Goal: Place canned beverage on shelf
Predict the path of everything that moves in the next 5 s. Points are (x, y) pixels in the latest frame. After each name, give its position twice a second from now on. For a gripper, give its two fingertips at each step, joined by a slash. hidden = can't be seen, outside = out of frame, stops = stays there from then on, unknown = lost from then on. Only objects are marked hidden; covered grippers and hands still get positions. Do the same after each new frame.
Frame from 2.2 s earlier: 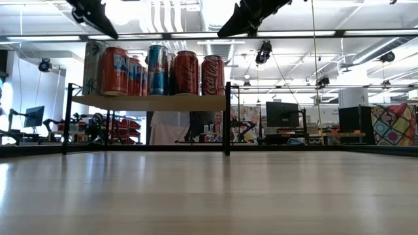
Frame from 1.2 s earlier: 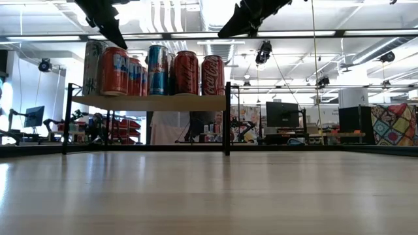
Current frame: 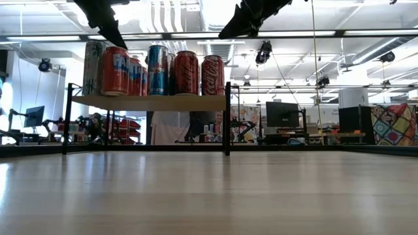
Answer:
robot's left gripper: (125, 50)/(125, 50) (122, 45)/(122, 45) (106, 42)/(106, 42) (105, 51)/(105, 51) (110, 45)/(110, 45) (123, 45)/(123, 45) (122, 47)/(122, 47) (124, 43)/(124, 43) (123, 45)/(123, 45) (124, 50)/(124, 50) (126, 50)/(126, 50)

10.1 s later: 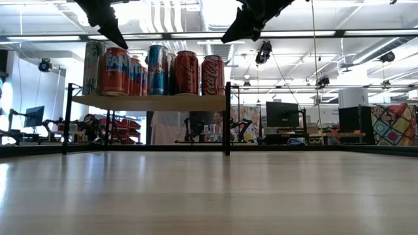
robot's left gripper: (126, 48)/(126, 48) (128, 47)/(128, 47) (128, 49)/(128, 49) (129, 49)/(129, 49) (129, 49)/(129, 49) (130, 49)/(130, 49) (128, 44)/(128, 44) (130, 48)/(130, 48) (130, 50)/(130, 50) (130, 49)/(130, 49) (128, 40)/(128, 40)

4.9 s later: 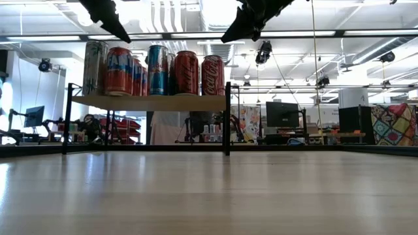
robot's left gripper: (129, 42)/(129, 42) (125, 34)/(125, 34) (122, 39)/(122, 39) (117, 47)/(117, 47) (116, 50)/(116, 50) (115, 51)/(115, 51) (114, 51)/(114, 51) (124, 39)/(124, 39) (128, 46)/(128, 46) stops

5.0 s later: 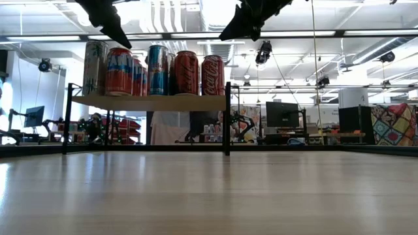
robot's left gripper: (130, 47)/(130, 47) (128, 47)/(128, 47) (126, 49)/(126, 49) (127, 49)/(127, 49) (127, 48)/(127, 48) (124, 29)/(124, 29) (114, 41)/(114, 41) (112, 55)/(112, 55) (112, 55)/(112, 55) (111, 55)/(111, 55) (116, 44)/(116, 44)

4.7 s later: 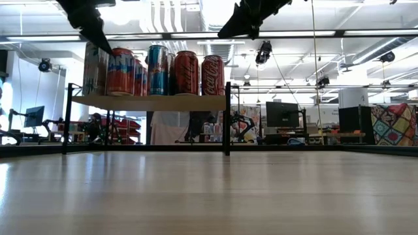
robot's left gripper: (111, 53)/(111, 53) (128, 28)/(128, 28) (144, 39)/(144, 39) (146, 49)/(146, 49) (148, 52)/(148, 52) (146, 48)/(146, 48) (145, 47)/(145, 47) (145, 47)/(145, 47) (145, 47)/(145, 47) (148, 50)/(148, 50) (148, 50)/(148, 50)
robot's right gripper: (219, 37)/(219, 37) (219, 36)/(219, 36) (215, 38)/(215, 38) (215, 38)/(215, 38) (214, 37)/(214, 37) (210, 31)/(210, 31) (198, 38)/(198, 38) (188, 41)/(188, 41) (189, 41)/(189, 41) (189, 42)/(189, 42) (186, 44)/(186, 44)

